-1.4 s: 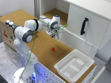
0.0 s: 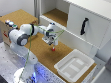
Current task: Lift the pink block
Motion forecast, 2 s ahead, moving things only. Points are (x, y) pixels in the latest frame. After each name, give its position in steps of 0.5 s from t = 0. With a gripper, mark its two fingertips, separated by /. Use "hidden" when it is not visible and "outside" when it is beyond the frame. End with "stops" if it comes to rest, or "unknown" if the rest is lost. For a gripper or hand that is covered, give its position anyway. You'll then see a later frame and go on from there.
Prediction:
gripper: (54, 46)/(50, 43) (53, 48)/(49, 45) (55, 48)/(51, 45) (57, 48)/(53, 45) (57, 48)/(53, 45)

